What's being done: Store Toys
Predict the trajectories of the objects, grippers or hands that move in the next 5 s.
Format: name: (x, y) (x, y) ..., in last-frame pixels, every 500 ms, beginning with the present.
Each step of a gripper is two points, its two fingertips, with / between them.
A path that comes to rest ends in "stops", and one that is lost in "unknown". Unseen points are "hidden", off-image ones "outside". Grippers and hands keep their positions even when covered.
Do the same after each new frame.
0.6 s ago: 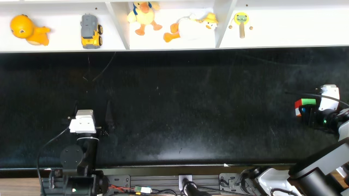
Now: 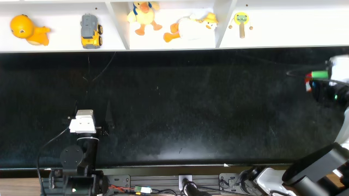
multicolored puzzle cube: (317, 81) (311, 61) (305, 41) (300, 25) stops
robot's right gripper: (311, 85)/(326, 83) (308, 51)/(322, 48) (302, 28)/(316, 24) (294, 27)/(313, 24) (293, 32)/(320, 29) (271, 63)/(300, 59) (229, 82)/(258, 77) (234, 97)/(262, 97) (237, 98)/(265, 97) (238, 98)/(266, 97) (241, 97)/(270, 97)

